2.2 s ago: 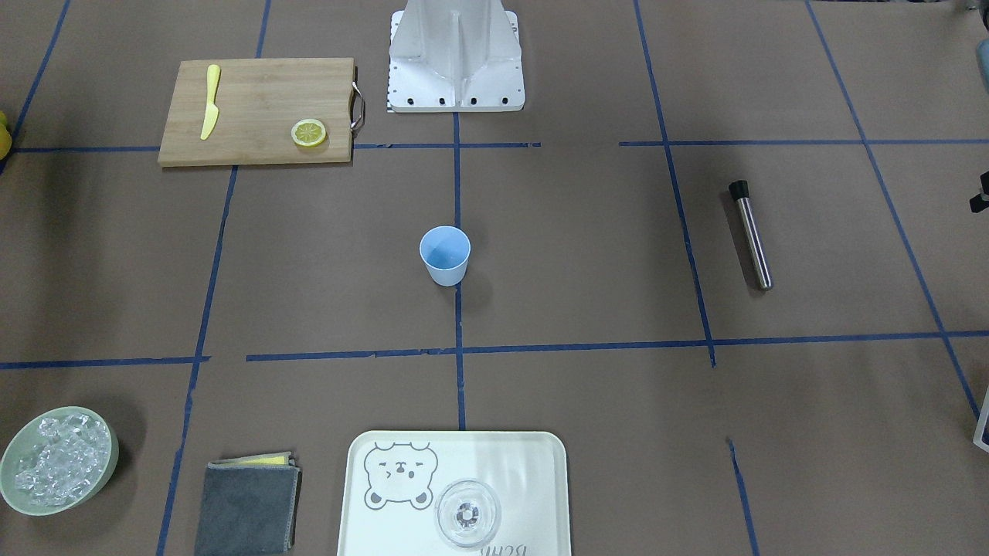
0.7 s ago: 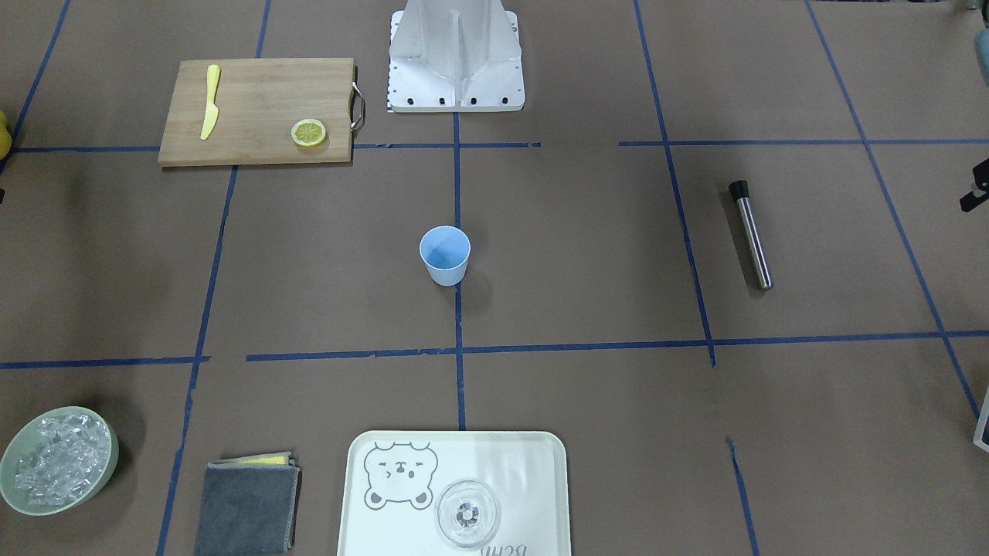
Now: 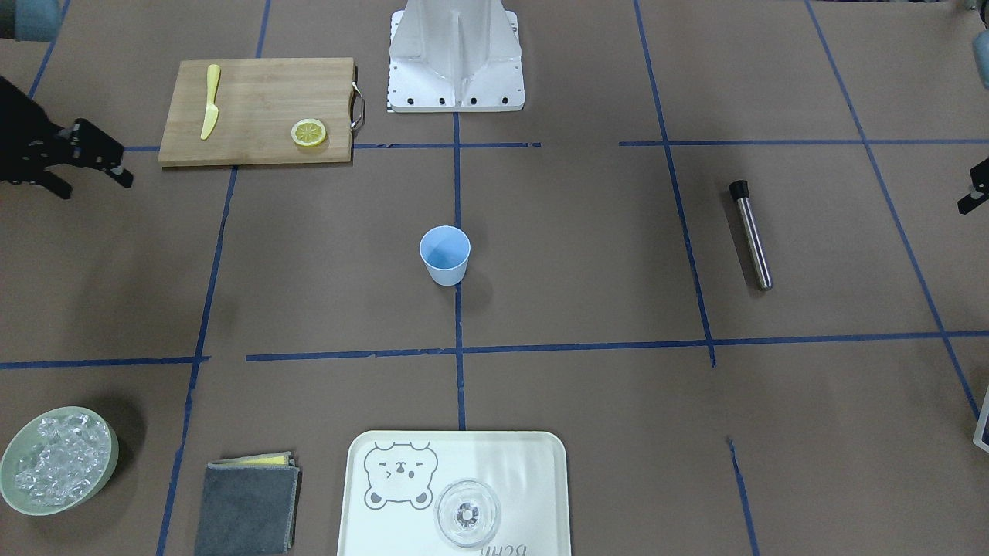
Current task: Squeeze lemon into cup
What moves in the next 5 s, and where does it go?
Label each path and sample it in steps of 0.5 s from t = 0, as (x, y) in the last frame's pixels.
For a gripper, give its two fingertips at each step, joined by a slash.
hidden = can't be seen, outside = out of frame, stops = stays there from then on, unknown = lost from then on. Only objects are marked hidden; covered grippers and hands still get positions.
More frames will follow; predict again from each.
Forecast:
lemon slice: (309, 133) (309, 133) (309, 133) (309, 133) (309, 133) (308, 132) (306, 131) (302, 129) (297, 126) (294, 123) (291, 119)
robot's right gripper: (200, 173)/(145, 183) (304, 142)/(254, 147) (333, 140)/(284, 141) (330, 137)/(281, 137) (327, 141)/(280, 140) (323, 141)/(287, 141) (323, 137)/(290, 137) (315, 133)/(288, 133) (308, 130)/(284, 130) stops

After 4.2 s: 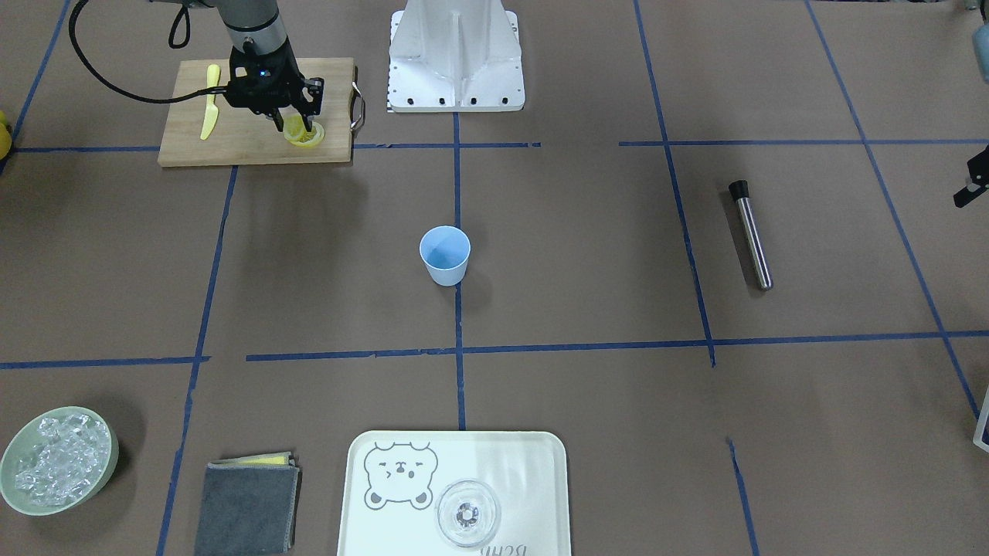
lemon slice: (295, 125) (293, 122) (290, 118) (294, 116) (305, 116) (358, 144) (393, 184) (427, 223) (445, 248) (446, 256) (447, 263)
robot's left gripper: outside/(959, 206) outside/(958, 205) outside/(958, 204) outside/(958, 204) outside/(958, 202) outside/(957, 201) outside/(957, 200) outside/(957, 199) outside/(957, 199) outside/(956, 198) (963, 233)/(907, 223)
robot's right gripper: (307, 130)/(282, 130) (307, 127)/(282, 127) (303, 122)/(277, 122) (305, 120)/(279, 120) (334, 123)/(306, 124) (373, 148)/(342, 148) (411, 196)/(377, 195) (454, 237)/(419, 234) (463, 254)/(426, 251) (467, 251)/(417, 247) (419, 227)/(361, 223)

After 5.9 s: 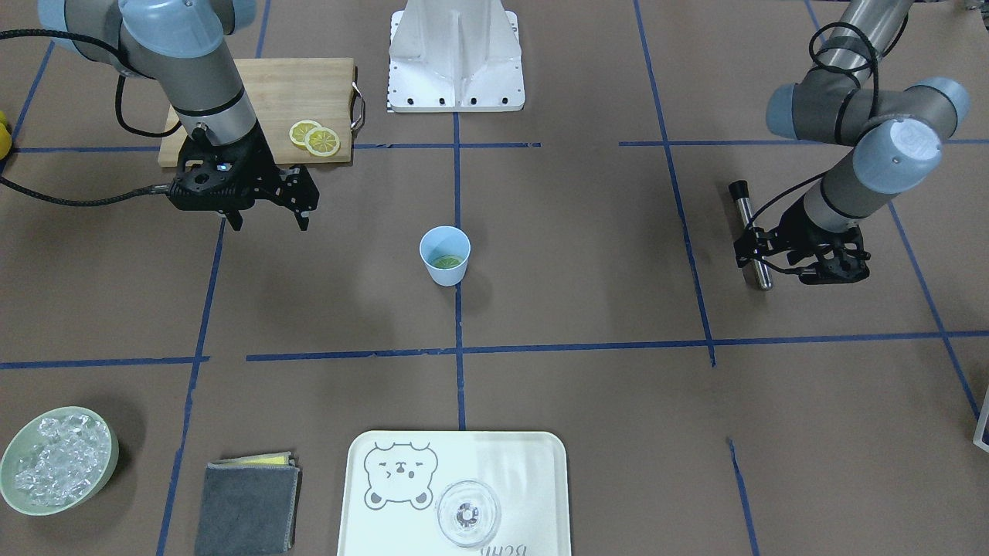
steel muddler with black tip: (751, 235) (747, 233) (743, 232) (715, 228) (628, 227) (540, 226) (469, 227) (457, 235) (447, 242) stops
robot's left gripper: (791, 262)/(743, 263) (773, 259)/(736, 260) (758, 259)/(743, 259) (732, 253)/(716, 251) (634, 223)/(614, 216) (507, 198)/(485, 188) (479, 234)/(457, 226) (465, 241)/(444, 234) (451, 241)/(432, 234) (448, 249)/(430, 243) (450, 255)/(432, 249)
robot's right gripper: (303, 227)/(242, 227) (302, 227)/(241, 228) (302, 227)/(241, 228) (292, 231)/(231, 230) (267, 239)/(205, 237) (248, 242)/(184, 238) (237, 240)/(174, 236) (160, 235)/(96, 235) (103, 238)/(38, 239) stops

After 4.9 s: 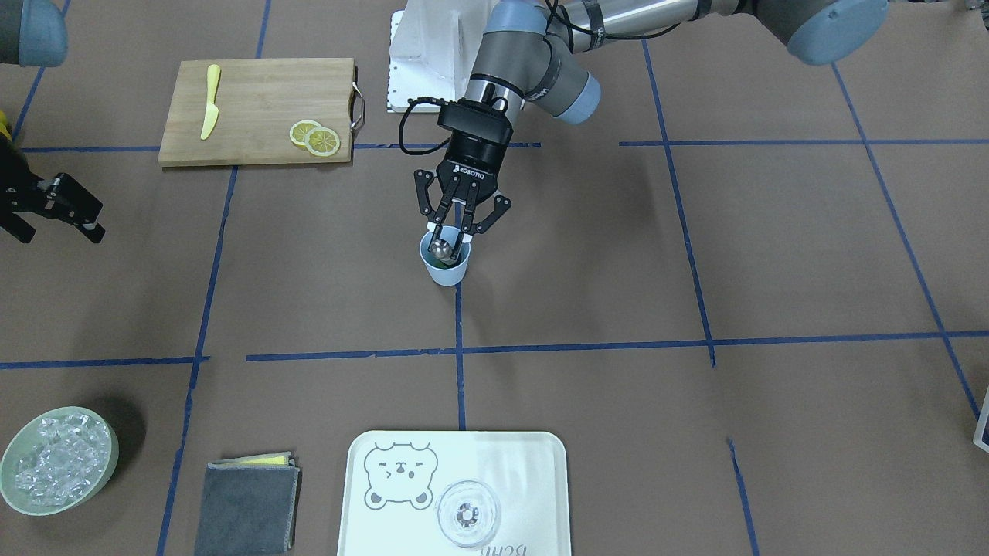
steel muddler with black tip: (443, 253) (456, 232) (468, 211) (545, 211) (652, 222) (759, 233) (787, 240) (794, 246) stops
robot's left gripper: (450, 255)/(432, 249) (442, 241)/(424, 234) (441, 186)/(419, 177) (562, 249)/(540, 243) (714, 297)/(694, 290) (790, 264)/(772, 261) (806, 263)/(790, 263) (810, 271)/(794, 272) (805, 272)/(790, 273) (813, 271)/(778, 271) (870, 271)/(812, 263)
robot's right gripper: (98, 238)/(33, 238) (97, 238)/(32, 238) (94, 238)/(29, 239) (93, 239)/(27, 239) (91, 241)/(26, 240) (87, 248)/(21, 247) (85, 250)/(20, 248) (84, 250)/(19, 248) (85, 249)/(20, 248) (85, 250)/(20, 248) (55, 256)/outside

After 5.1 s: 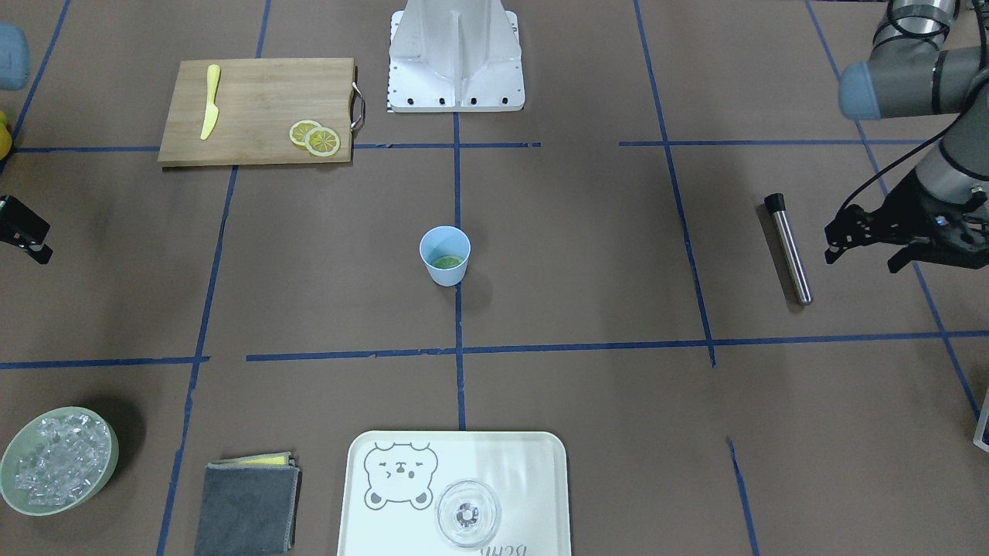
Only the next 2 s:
robot's left gripper: (885, 271)/(826, 261) outside/(981, 235) outside outside outside
robot's right gripper: (49, 258)/outside outside outside stops

